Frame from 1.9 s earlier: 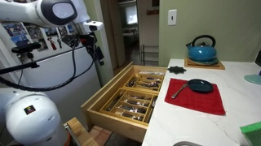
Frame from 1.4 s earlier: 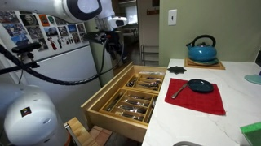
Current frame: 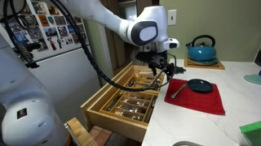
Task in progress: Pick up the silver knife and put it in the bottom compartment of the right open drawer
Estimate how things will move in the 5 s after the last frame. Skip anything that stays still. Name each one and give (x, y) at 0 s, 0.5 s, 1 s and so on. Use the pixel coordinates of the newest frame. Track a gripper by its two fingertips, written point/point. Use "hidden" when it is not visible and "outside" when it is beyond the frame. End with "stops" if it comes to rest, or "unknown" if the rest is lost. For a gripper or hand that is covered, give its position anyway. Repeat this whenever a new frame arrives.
silver knife: (179, 91) (179, 91) (179, 91) (179, 91) (179, 91) (179, 91) (180, 91) (179, 90) (168, 85) (153, 81) (133, 79)
gripper: (169, 80)/(156, 76) (169, 80)/(156, 75) (176, 83)/(162, 78) (182, 87)/(168, 82) (183, 92)/(173, 88) (185, 93)/(175, 89) (183, 92)/(178, 90) (180, 91)/(179, 90) (172, 86)/(170, 85) (152, 82)/(151, 81) (131, 80)/(130, 80)

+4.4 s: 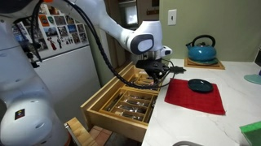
silver knife: (157, 81) (135, 79) (125, 79) (122, 81) (116, 88) (113, 94) (114, 96) (114, 98) (114, 101) stops
gripper: (157, 83)/(155, 82) (135, 80)/(133, 80) (126, 80)/(125, 80) (125, 82)/(123, 81) (116, 91)/(115, 91) (112, 97)/(111, 96) (113, 97)/(111, 97) (114, 99)/(113, 98) (114, 100)/(113, 99) (116, 100)/(113, 99) (120, 95)/(112, 92)

